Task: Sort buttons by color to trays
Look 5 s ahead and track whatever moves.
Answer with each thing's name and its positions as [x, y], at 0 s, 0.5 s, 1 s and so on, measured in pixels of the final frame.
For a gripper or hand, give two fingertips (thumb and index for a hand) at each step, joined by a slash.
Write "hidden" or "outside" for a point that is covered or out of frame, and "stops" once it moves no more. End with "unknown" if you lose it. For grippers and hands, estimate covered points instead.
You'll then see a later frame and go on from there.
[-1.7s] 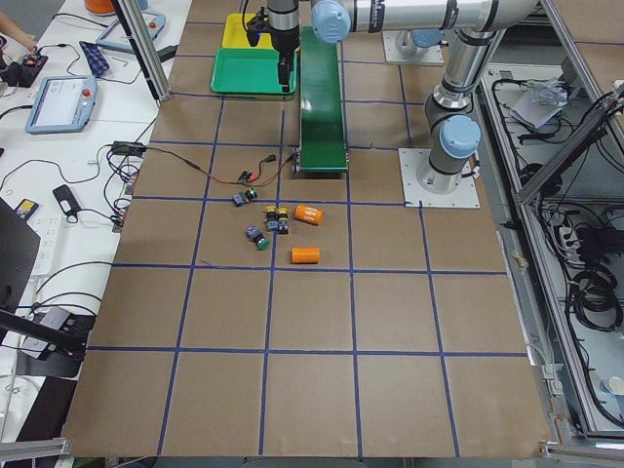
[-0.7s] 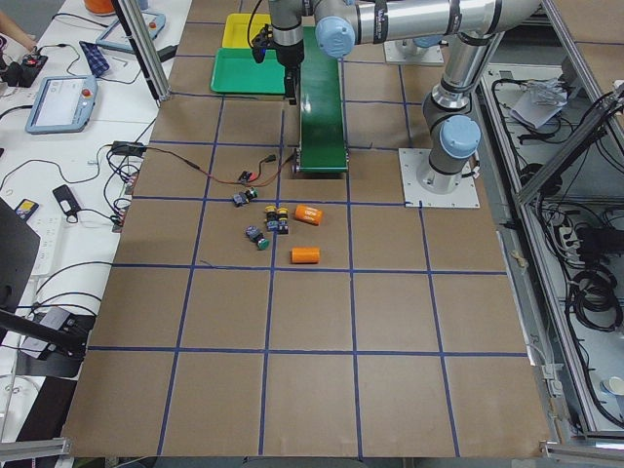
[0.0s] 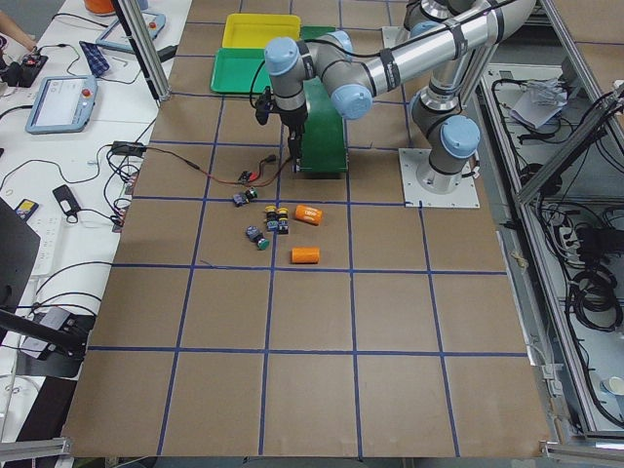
orange cylinder with white print: [308, 214] [308, 214] [309, 214] [309, 210] [311, 177] [314, 146] [320, 139] [321, 135] [321, 131] [321, 127] [321, 123]
operator's hand: [32, 52]/[37, 52] [22, 50]/[27, 48] [12, 48]/[16, 44] [3, 46]/[7, 41] stops
robot's left gripper: [300, 161]/[303, 138] [301, 211]/[306, 187] [307, 223]/[313, 200] [308, 222]/[313, 208] [297, 199]/[303, 188] [306, 152]/[318, 146] [314, 143]/[327, 140] [305, 134]/[327, 130] [273, 134]/[298, 124] [240, 166]/[256, 147] [231, 199]/[233, 177]

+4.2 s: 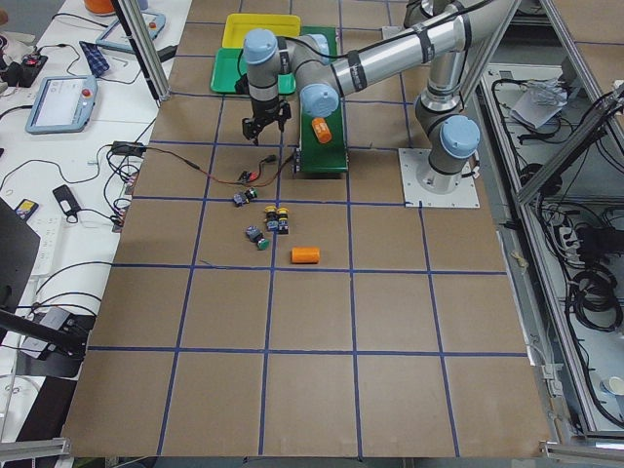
orange cylinder with white print: [321, 130] [321, 125] [321, 121] [321, 117] [321, 113] [321, 110] [322, 107] hidden hidden [321, 97] [321, 94]
green push button: [245, 197] [245, 197] [245, 197] [245, 196] [251, 186] [281, 158] [311, 130] [315, 128] [317, 128] [319, 126] [318, 122]
robot's left gripper: [257, 144]/[281, 132] [233, 179]/[244, 158] [233, 204]/[231, 182] [241, 209]/[238, 189] [240, 200]/[238, 191] [261, 166]/[261, 156] [304, 137]/[304, 128] [310, 139]/[310, 126] [286, 159]/[287, 137] [262, 210]/[270, 186] [246, 242]/[259, 220]

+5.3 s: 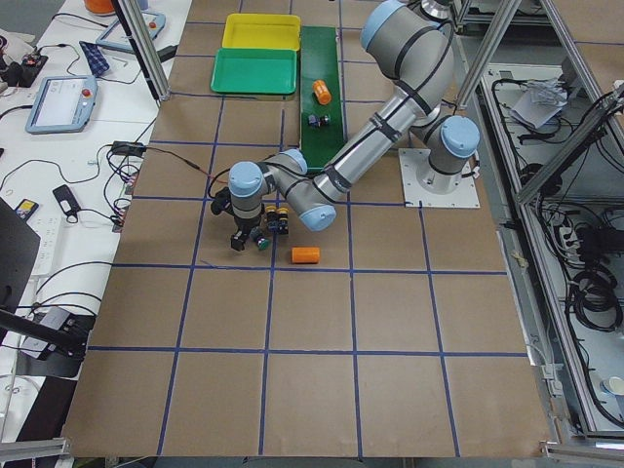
orange cylinder with white print: [321, 92] [321, 89] [321, 86] [321, 83] [321, 79] [321, 77] [321, 74] [321, 72] [321, 70] [321, 67] hidden
green push button: [318, 120] [318, 117] [318, 113] [318, 110] [318, 106] [318, 103] [318, 100] [318, 97] [318, 94] [318, 93] hidden
green push button: [257, 237] [259, 244] [260, 250] [260, 252] [260, 246] [262, 231] [282, 193] [302, 155] [319, 124] [320, 125] hidden
operator's hand: [3, 46]/[7, 41] [3, 46]/[7, 41] [3, 46]/[7, 41] [3, 46]/[7, 41] [3, 46]/[7, 41] [3, 46]/[7, 41] [3, 46]/[8, 41] [4, 46]/[8, 42] [7, 47]/[12, 44] [21, 52]/[27, 53] [31, 52]/[35, 52]
robot's left gripper: [243, 247]/[256, 226] [252, 255]/[263, 235] [257, 250]/[263, 238] [255, 253]/[265, 234] [256, 254]/[266, 235] [255, 228]/[260, 217] [273, 150]/[274, 140] [304, 129]/[301, 120] [318, 129]/[314, 121] [296, 137]/[291, 118] [275, 194]/[280, 171]
robot's right gripper: [331, 3]/outside [331, 3]/outside [332, 5]/outside [333, 5]/outside [332, 5]/outside [333, 6]/outside [333, 6]/outside [333, 6]/outside [333, 6]/outside [330, 4]/outside [320, 10]/outside

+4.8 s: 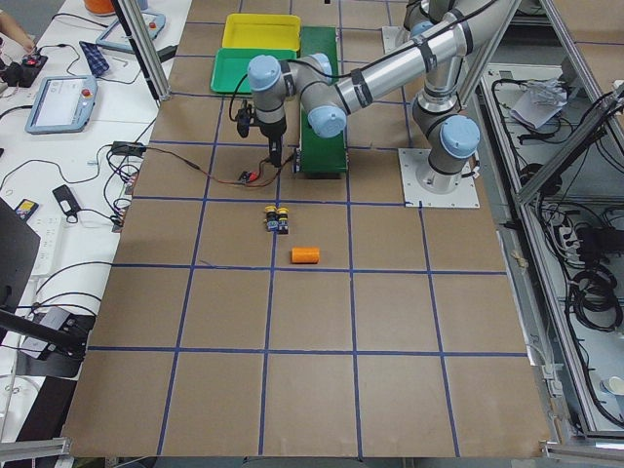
orange cylinder with white print: hidden hidden hidden [320, 56] [320, 54] [320, 51] [320, 48] [320, 45] [319, 42] [319, 39] [319, 36]
plain orange cylinder: [305, 255] [305, 255] [305, 255] [305, 255] [305, 255] [305, 251] [304, 231] [300, 193] [304, 160] [310, 145] [317, 141]
green push button: hidden hidden hidden [316, 81] [316, 78] [316, 76] [316, 73] [315, 70] [306, 47] [288, 44] [267, 57]
green push button: hidden hidden hidden [318, 112] [318, 108] [318, 105] hidden hidden [318, 95] hidden hidden
robot's left gripper: [279, 167]/[279, 145] [278, 212]/[293, 191] [271, 220]/[296, 208] [289, 258]/[302, 236] [296, 264]/[294, 238] [301, 261]/[298, 239] [304, 254]/[304, 241] [290, 205]/[296, 193] [298, 162]/[310, 155] [302, 139]/[315, 137] [310, 139]/[325, 136]
robot's right gripper: [326, 6]/outside [317, 16]/[319, 4] [315, 35]/[317, 22] [314, 54]/[318, 40] [316, 64]/[319, 50] [316, 77]/[319, 63] [316, 82]/[319, 67] [316, 83]/[319, 70] [310, 68]/[312, 62] [279, 49]/[282, 44] [255, 65]/[258, 59]

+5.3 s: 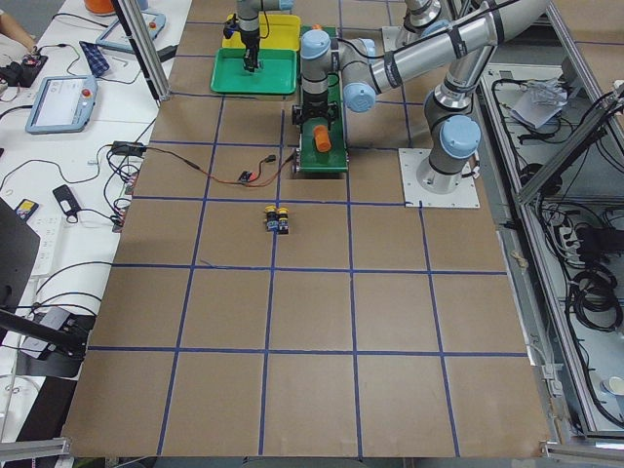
orange cylinder with white print: [319, 34] [319, 32] [318, 30] [318, 28] [318, 26] [318, 24] hidden hidden hidden [307, 20] [307, 20]
plain orange cylinder: [322, 138] [327, 135] hidden hidden [323, 123] [323, 120] [323, 116] [323, 113] hidden hidden hidden
green push button: hidden [317, 85] hidden hidden [317, 75] [317, 72] [316, 69] [316, 67] [306, 54] [293, 38] [275, 49]
yellow push button: [283, 220] [283, 220] [283, 220] [283, 220] [283, 220] [283, 219] [291, 199] [299, 179] [310, 155] [321, 132] [323, 130]
robot's left gripper: [303, 133]/[328, 130] [280, 137]/[305, 132] [268, 185]/[290, 171] [272, 223]/[292, 206] [274, 234]/[295, 217] [278, 233]/[295, 219] [285, 224]/[292, 218] [306, 195]/[312, 188] [324, 153]/[325, 145] [333, 135]/[332, 127] [335, 137]/[333, 126]
robot's right gripper: [253, 73]/[256, 67] [250, 68]/[256, 55] [263, 43]/[270, 30] [297, 33]/[303, 19] [313, 46]/[316, 33] [314, 63]/[318, 49] [313, 72]/[316, 58] [313, 74]/[316, 63] [312, 67]/[314, 61] [290, 47]/[292, 41] [260, 40]/[262, 34]

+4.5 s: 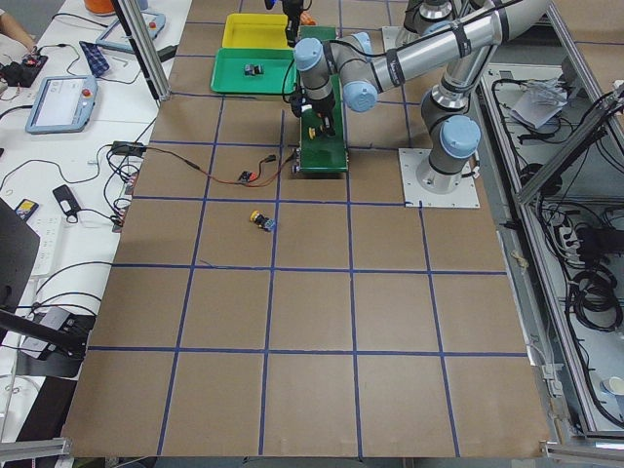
plain orange cylinder: hidden hidden [322, 97] [322, 95] [322, 91] [321, 87] [321, 84] [321, 81] [321, 78] hidden hidden
green push button: [293, 38] [275, 49] [257, 60] [252, 63] stops
yellow push button: [321, 132] [323, 130] [325, 128] hidden [326, 121] [326, 117] [326, 114] [325, 110] [325, 107] [325, 103] [325, 100]
yellow push button: [262, 220] [262, 220] [262, 220] [262, 220] [262, 220] [263, 218] [265, 215] [283, 184] [312, 135] [320, 132] [324, 133]
robot's left gripper: [333, 135]/[332, 128] [335, 137]/[334, 126] [307, 138]/[308, 118] [272, 174]/[275, 151] [252, 223]/[260, 200] [261, 231]/[271, 209] [266, 228]/[271, 218] [282, 188]/[285, 178] [318, 142]/[318, 132] [330, 136]/[328, 127] [324, 138]/[321, 124]
robot's right gripper: [291, 48]/[293, 42] [261, 40]/[263, 34] [250, 56]/[252, 50] [248, 61]/[253, 48] [248, 56]/[252, 42] [261, 26]/[266, 13] [288, 1]/outside outside stops

